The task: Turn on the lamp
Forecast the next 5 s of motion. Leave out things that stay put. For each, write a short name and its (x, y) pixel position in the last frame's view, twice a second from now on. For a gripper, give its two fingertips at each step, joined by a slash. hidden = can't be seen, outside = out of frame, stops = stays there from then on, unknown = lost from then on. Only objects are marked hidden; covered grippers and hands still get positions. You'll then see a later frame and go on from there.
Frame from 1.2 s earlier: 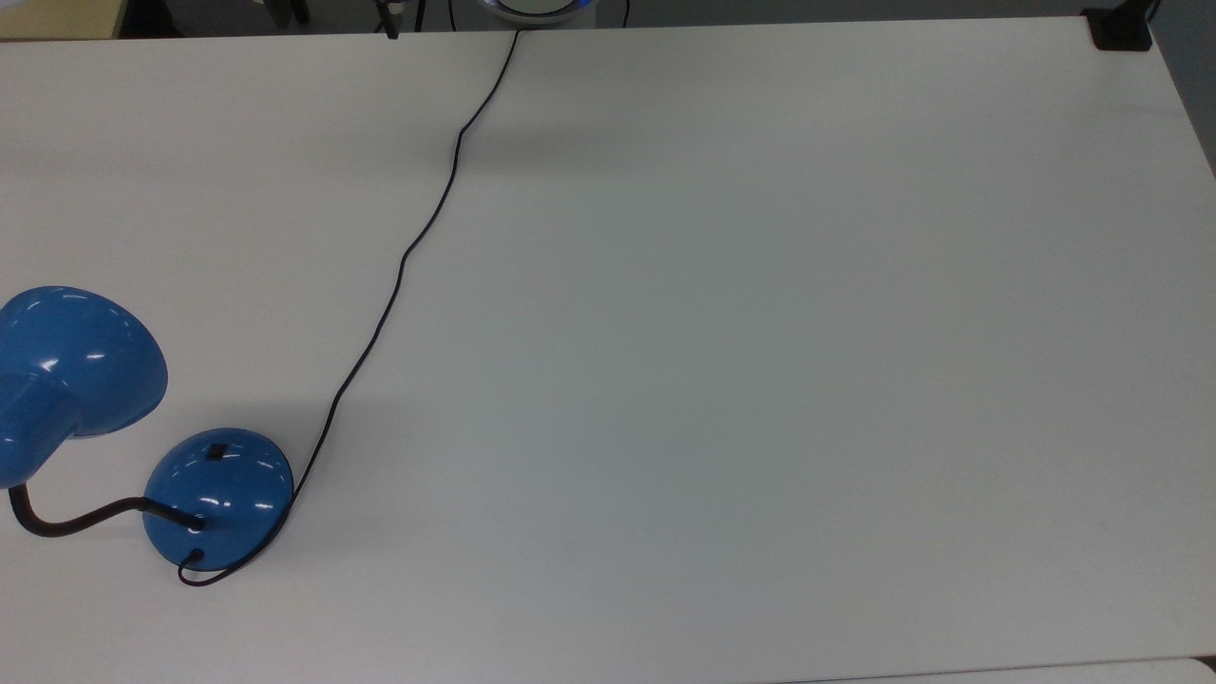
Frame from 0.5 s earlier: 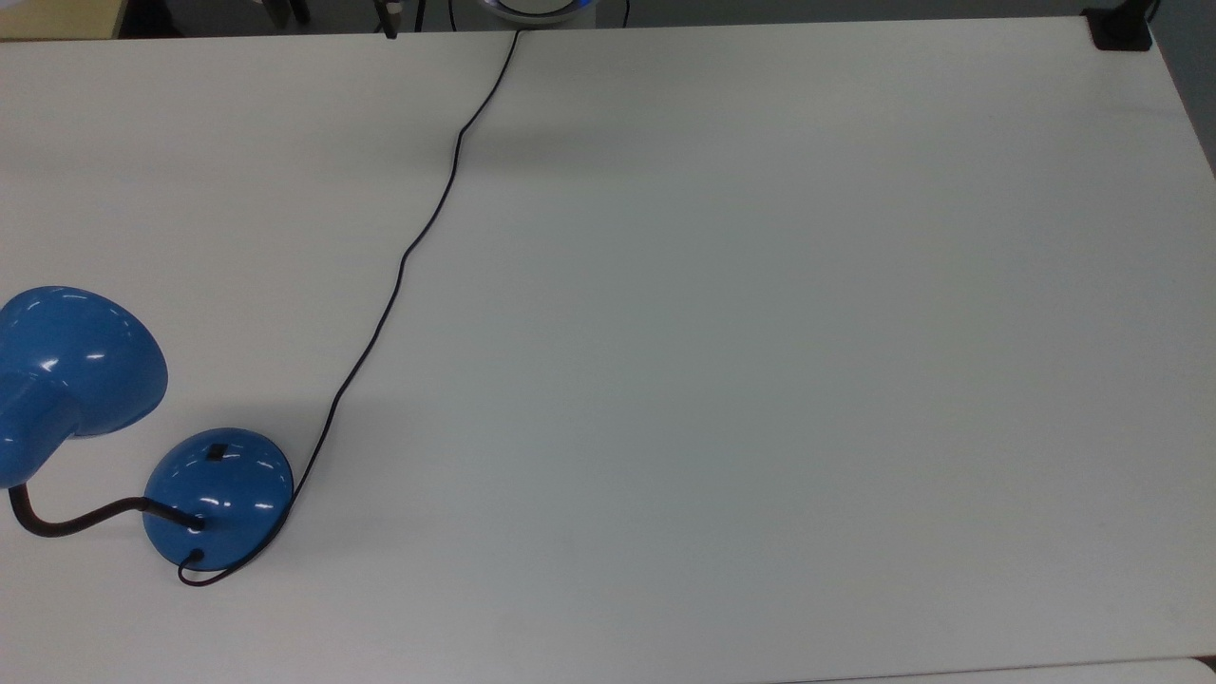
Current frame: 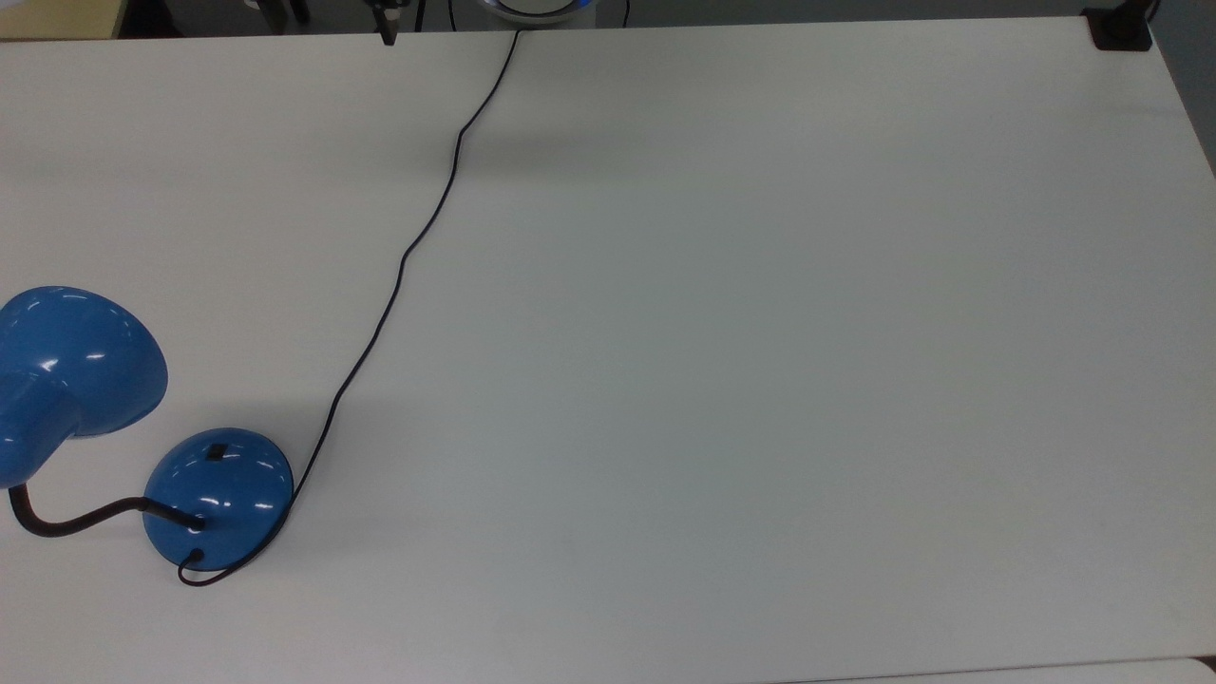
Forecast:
gripper: (285, 30)/(385, 40) (262, 111)/(337, 117) (217, 261)/(218, 261) (199, 364)/(200, 364) (193, 410)/(194, 410) (198, 449)/(199, 449) (214, 457)/(215, 457) (213, 457)/(214, 457) (205, 469)/(206, 469) (201, 442)/(201, 442) (311, 250)/(312, 250)

